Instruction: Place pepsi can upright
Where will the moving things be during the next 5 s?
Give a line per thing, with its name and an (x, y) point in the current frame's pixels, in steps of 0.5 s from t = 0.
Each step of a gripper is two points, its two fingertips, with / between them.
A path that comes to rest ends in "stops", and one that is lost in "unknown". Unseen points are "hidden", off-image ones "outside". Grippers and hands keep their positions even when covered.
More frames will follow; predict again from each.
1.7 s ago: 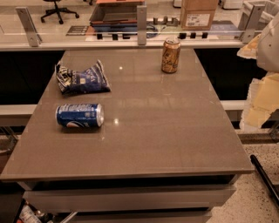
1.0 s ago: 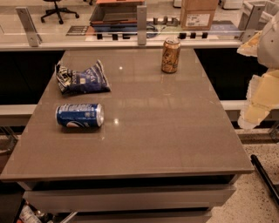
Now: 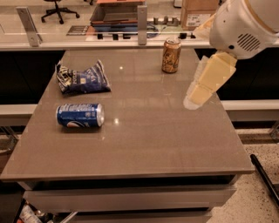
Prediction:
robot gripper with yellow fingers: (190, 107)/(194, 34) (161, 102)/(167, 33) (132, 97)/(141, 33) (108, 101)/(119, 37) (93, 105)/(104, 41) (85, 106)/(93, 44) (77, 106)/(85, 47) (74, 113)/(84, 57) (71, 120)/(80, 65) (66, 126)/(74, 70) (61, 128)/(68, 74)

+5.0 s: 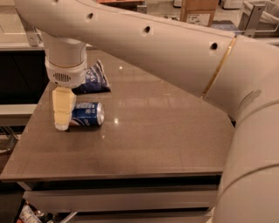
blue pepsi can: (80, 114) (80, 114) (80, 114) (80, 113) (81, 111) (81, 110) (82, 109) (84, 108) (92, 103) (99, 96) (105, 87)
robot gripper with yellow fingers: (61, 128)/(68, 74) (63, 132)/(69, 77) (69, 133)/(74, 79) (76, 130)/(80, 85) (82, 124)/(85, 100) (82, 122)/(85, 100) (82, 121)/(85, 99) (85, 120)/(88, 98) (93, 115)/(96, 93) (100, 109)/(104, 87) (105, 100)/(109, 77)

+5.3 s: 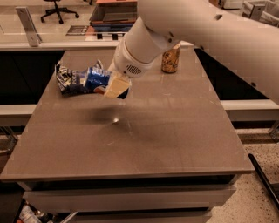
blue pepsi can: (108, 83) (104, 84) (98, 84) (88, 82) (80, 82) (75, 85) (69, 90) (64, 96) (60, 104) (58, 109) (58, 110)
robot gripper with yellow fingers: (107, 96)/(111, 73) (104, 98)/(107, 73) (99, 99)/(101, 71) (89, 97)/(92, 69) (81, 97)/(85, 70) (75, 101)/(79, 74) (69, 105)/(74, 79) (63, 110)/(70, 85) (57, 117)/(66, 92) (53, 122)/(64, 98) (51, 124)/(65, 100)

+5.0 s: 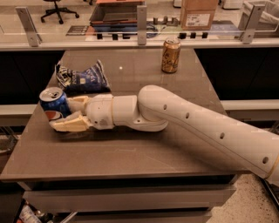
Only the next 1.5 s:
robot gripper with yellow fingers: (51, 124)/(65, 100) (51, 124)/(64, 100) (51, 135)/(67, 96) (51, 146)/(70, 91)

